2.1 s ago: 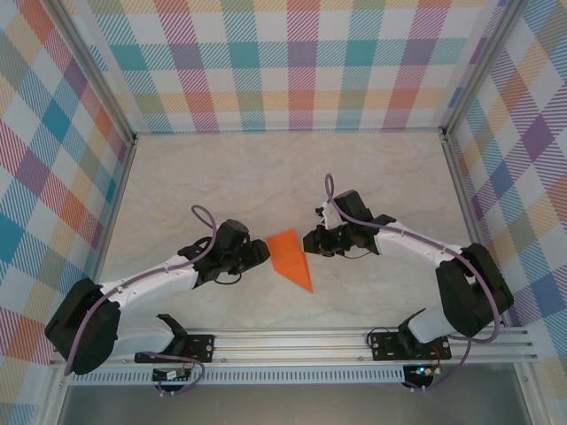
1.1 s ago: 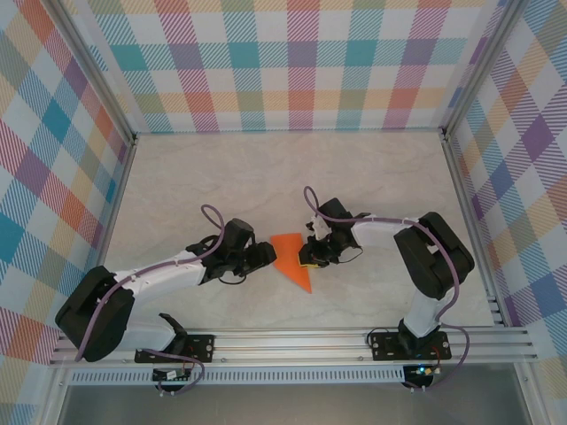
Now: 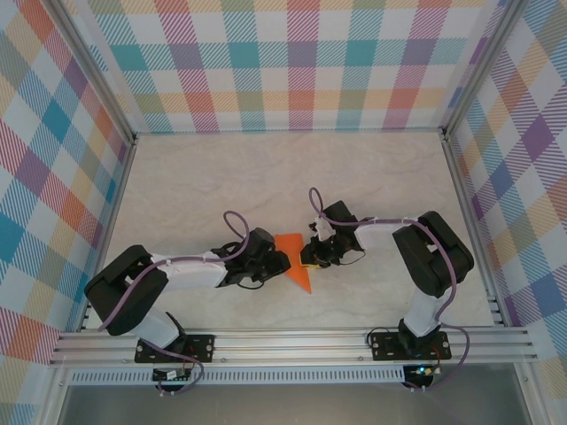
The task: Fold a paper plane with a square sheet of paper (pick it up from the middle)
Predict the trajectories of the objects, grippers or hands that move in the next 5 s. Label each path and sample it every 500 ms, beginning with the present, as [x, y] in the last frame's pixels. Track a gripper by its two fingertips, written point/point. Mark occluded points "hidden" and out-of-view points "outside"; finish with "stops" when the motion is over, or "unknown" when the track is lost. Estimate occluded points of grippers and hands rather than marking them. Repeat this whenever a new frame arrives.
robot's left gripper: [278, 270]/[287, 265] [293, 260]/[295, 258] stops
robot's right gripper: [300, 264]/[303, 265] [300, 264]/[304, 265] [309, 258]/[319, 258] [302, 282]/[312, 274] [294, 279]/[303, 269] [297, 275]/[303, 269] [299, 273]/[301, 270] [300, 272]/[310, 263] [305, 269]/[318, 259] [312, 266]/[325, 258] [303, 279]/[314, 269]

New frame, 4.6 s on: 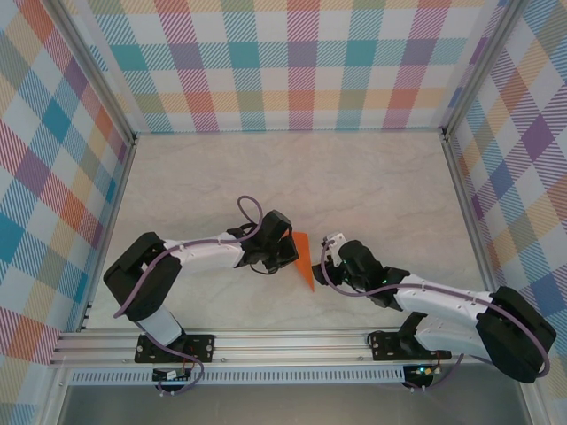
robot's left gripper: [295, 258]/[295, 258] [295, 259]/[295, 259] [292, 261]/[292, 261] [293, 259]/[293, 259] [293, 259]/[293, 259] [292, 258]/[292, 258] [291, 256]/[292, 256] [290, 257]/[294, 255] [281, 252]/[295, 244] stops
robot's right gripper: [314, 266]/[326, 258] [301, 279]/[311, 268] [293, 278]/[303, 266] [301, 281]/[312, 268] [298, 284]/[308, 269] [295, 278]/[304, 267] [298, 273]/[303, 266] [302, 270]/[302, 269] [303, 268]/[303, 268] [304, 269]/[304, 269] [309, 265]/[310, 265]

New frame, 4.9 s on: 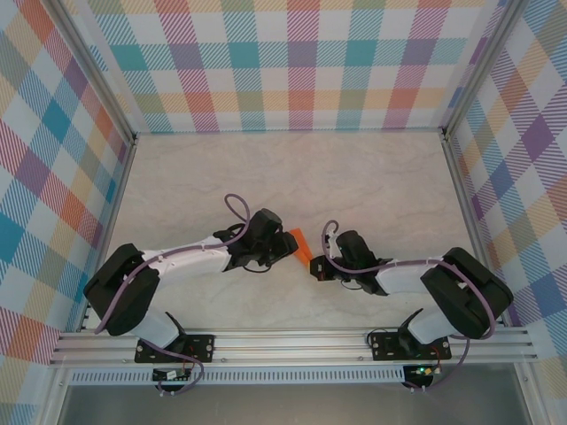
robot's left gripper: [283, 254]/[294, 247] [292, 254]/[302, 249] [304, 247]/[313, 242] [306, 248]/[315, 244] stops
robot's right gripper: [309, 266]/[309, 266] [313, 265]/[313, 265] [313, 266]/[315, 267] [316, 269]/[322, 271] stops

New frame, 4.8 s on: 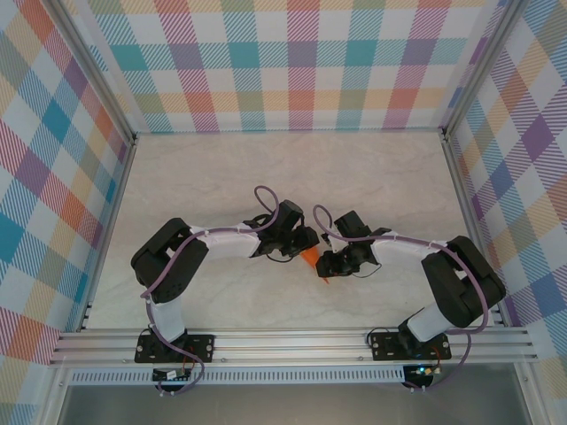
robot's left gripper: [308, 247]/[317, 242] [308, 246]/[316, 242] [308, 246]/[317, 241] [307, 247]/[317, 239] [305, 238]/[313, 232] [305, 235]/[314, 228] [302, 239]/[311, 232] [299, 242]/[307, 235] stops
robot's right gripper: [317, 274]/[324, 273] [315, 272]/[318, 272] [313, 271]/[315, 271] [311, 269]/[314, 269] [311, 269]/[313, 269] [311, 269]/[313, 269] [311, 269]/[313, 269] [310, 269]/[315, 269] [313, 271]/[319, 271] [316, 271]/[319, 271] [314, 265]/[318, 265]

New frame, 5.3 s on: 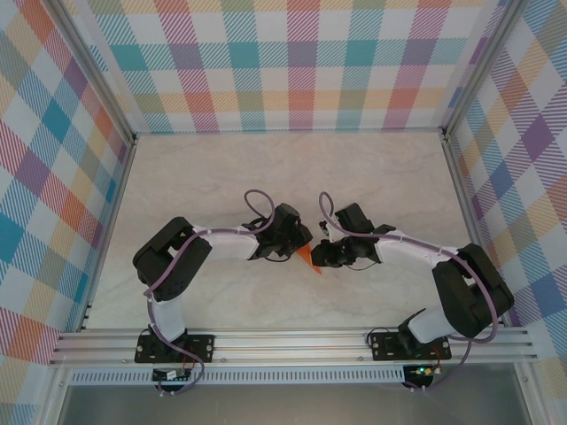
robot's left gripper: [300, 244]/[309, 238] [301, 244]/[309, 238] [302, 244]/[311, 238] [302, 244]/[311, 239] [304, 244]/[312, 238] [304, 244]/[313, 238] [305, 245]/[314, 239] [305, 245]/[314, 239] [305, 245]/[314, 239] [306, 244]/[315, 239] [305, 236]/[318, 230]
robot's right gripper: [311, 262]/[314, 262] [308, 265]/[310, 266] [310, 270]/[313, 271] [308, 274]/[311, 274] [308, 277]/[311, 278] [310, 279]/[312, 279] [317, 282]/[318, 283] [311, 264]/[314, 265] [310, 261]/[316, 263] [311, 264]/[313, 265] [312, 266]/[312, 266]

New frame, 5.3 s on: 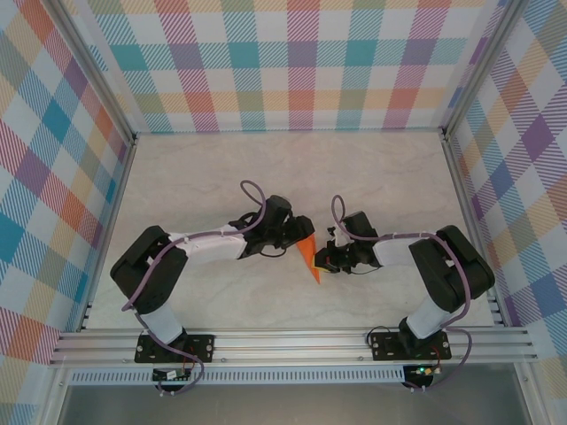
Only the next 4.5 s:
orange folded paper: [307, 250] [307, 250] [309, 249] [310, 247] [310, 246] [310, 245] [311, 243] stops
robot's left gripper: [299, 235]/[311, 229] [306, 240]/[317, 235] [308, 240]/[319, 237] [309, 244]/[319, 241] [308, 242]/[319, 239] [310, 239]/[321, 236] [312, 237]/[322, 234] [307, 232]/[317, 229] [309, 235]/[319, 233] [313, 234]/[322, 231]
robot's right gripper: [312, 265]/[313, 265] [313, 265]/[313, 265] [314, 264]/[314, 264] [314, 264]/[314, 264] [316, 256]/[326, 260] [313, 254]/[317, 257] [313, 252]/[313, 252] stops

